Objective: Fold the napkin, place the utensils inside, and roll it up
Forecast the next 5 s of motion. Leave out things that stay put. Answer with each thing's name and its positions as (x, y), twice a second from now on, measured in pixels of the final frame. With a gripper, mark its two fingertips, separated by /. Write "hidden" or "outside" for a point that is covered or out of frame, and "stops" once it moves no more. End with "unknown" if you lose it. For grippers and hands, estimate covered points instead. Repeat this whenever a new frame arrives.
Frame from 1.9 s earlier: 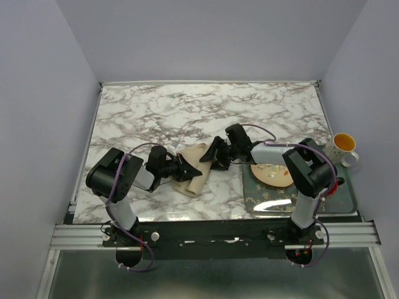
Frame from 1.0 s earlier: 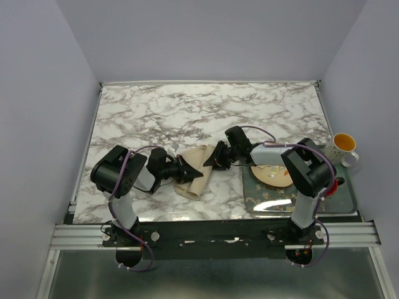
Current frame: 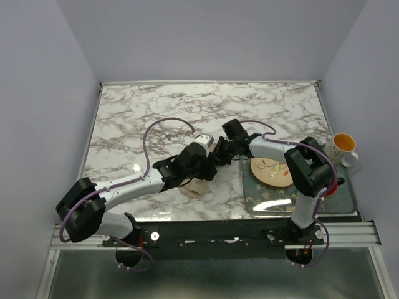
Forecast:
robot's left gripper: (205, 167)/(215, 170) (201, 171)/(213, 178) (201, 175)/(213, 182) (205, 179)/(206, 179) (200, 178)/(201, 178) (197, 179)/(198, 180) (197, 179)/(198, 179) (198, 177)/(199, 177) (200, 179)/(201, 180) stops
robot's right gripper: (207, 163)/(209, 164) (210, 166)/(212, 168) (210, 167)/(212, 169) (210, 168)/(212, 169) (204, 161)/(216, 169) (203, 155)/(217, 161) (202, 152)/(215, 157) (205, 128)/(215, 129) (186, 150)/(186, 150) (183, 167)/(183, 167) (186, 168)/(186, 168)

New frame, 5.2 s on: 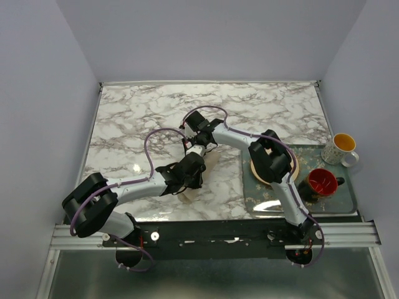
robot's left gripper: (201, 181)/(202, 182) (197, 181)/(198, 181) (202, 180)/(203, 180) (205, 179)/(205, 180) stops
robot's right gripper: (187, 166)/(187, 166) (188, 163)/(188, 163) (188, 162)/(188, 162) (192, 151)/(192, 151) (211, 151)/(211, 151) (214, 153)/(214, 153) (213, 158)/(213, 158) (213, 152)/(213, 152) (216, 144)/(229, 146) (209, 163)/(220, 169) (203, 166)/(213, 173)

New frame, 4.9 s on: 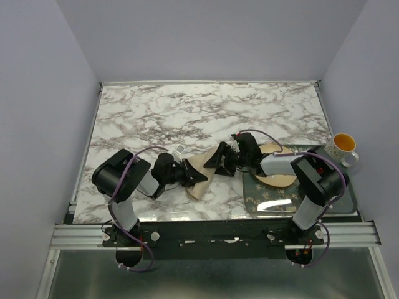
beige cloth napkin: (203, 172) (202, 172) (201, 173) (201, 173) (201, 173) (200, 173) (200, 172) (200, 172) (199, 173) (196, 172) (194, 171)
robot's left gripper: (206, 178)/(207, 178) (206, 178)/(206, 178) (206, 178)/(206, 177) (207, 178)/(207, 178) (205, 180)/(207, 178) (195, 168)/(203, 168) (201, 177)/(214, 181) (199, 176)/(210, 182) (203, 180)/(204, 180) (197, 179)/(197, 179) (194, 178)/(194, 178)
robot's right gripper: (205, 166)/(214, 172) (203, 166)/(211, 173) (202, 166)/(209, 172) (203, 169)/(207, 171) (205, 170)/(205, 170) (206, 170)/(206, 170) (207, 170)/(207, 170) (208, 172)/(208, 172) (206, 171)/(209, 173) (202, 165)/(214, 173) (197, 164)/(209, 171)

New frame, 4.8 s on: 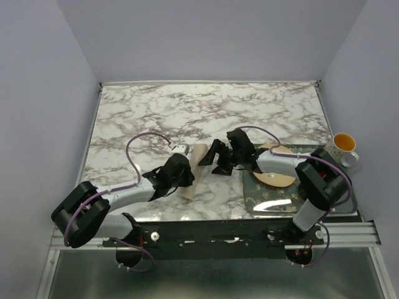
robot's left gripper: (193, 177)/(193, 177) (194, 178)/(194, 178) (194, 178)/(194, 178) (196, 178)/(196, 178) (187, 173)/(196, 171) (196, 175)/(209, 178) (195, 175)/(208, 181) (194, 176)/(202, 180) (194, 178)/(194, 178) (188, 176)/(188, 176) (190, 175)/(190, 175)
robot's right gripper: (200, 164)/(212, 172) (195, 165)/(207, 173) (192, 167)/(202, 174) (192, 170)/(198, 174) (195, 172)/(196, 173) (197, 170)/(198, 171) (200, 172)/(201, 173) (200, 173)/(200, 173) (195, 170)/(202, 175) (192, 167)/(205, 175) (188, 166)/(200, 173)

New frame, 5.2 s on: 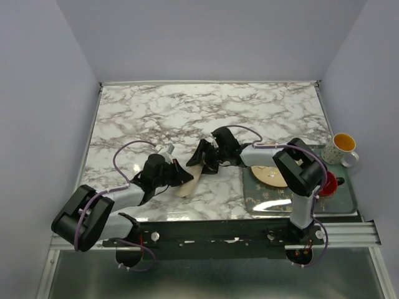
robot's left gripper: (192, 176)/(192, 176) (193, 175)/(193, 175) (185, 169)/(200, 170) (192, 172)/(207, 180) (192, 174)/(200, 178) (193, 175)/(193, 175) (193, 174)/(193, 174) (196, 175)/(196, 175) (186, 172)/(201, 173) (193, 170)/(207, 176) (191, 172)/(203, 180)
robot's right gripper: (187, 165)/(198, 172) (193, 168)/(194, 169) (194, 168)/(195, 169) (198, 169)/(199, 170) (199, 170)/(200, 171) (194, 167)/(202, 172) (191, 166)/(203, 171) (191, 167)/(199, 170) (194, 168)/(197, 170) stops

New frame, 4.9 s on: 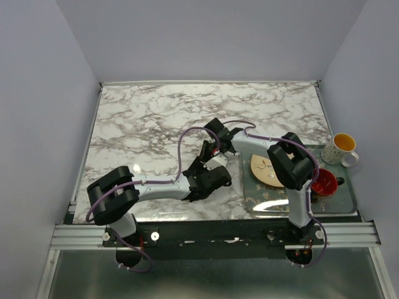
robot's left gripper: (192, 171)/(206, 180) (194, 176)/(197, 178) (191, 174)/(192, 175) (197, 173)/(198, 173) (191, 173)/(201, 173) (185, 173)/(199, 175) (185, 172)/(199, 174) (185, 164)/(199, 166) (189, 168)/(204, 173) (190, 167)/(206, 173) (189, 162)/(204, 168)
robot's right gripper: (195, 170)/(199, 171) (196, 170)/(199, 172) (191, 166)/(202, 171) (191, 163)/(203, 167) (191, 163)/(203, 166) (193, 159)/(207, 163) (199, 147)/(212, 152) (210, 149)/(223, 153) (222, 148)/(235, 153) (224, 148)/(237, 154) (226, 149)/(239, 155)

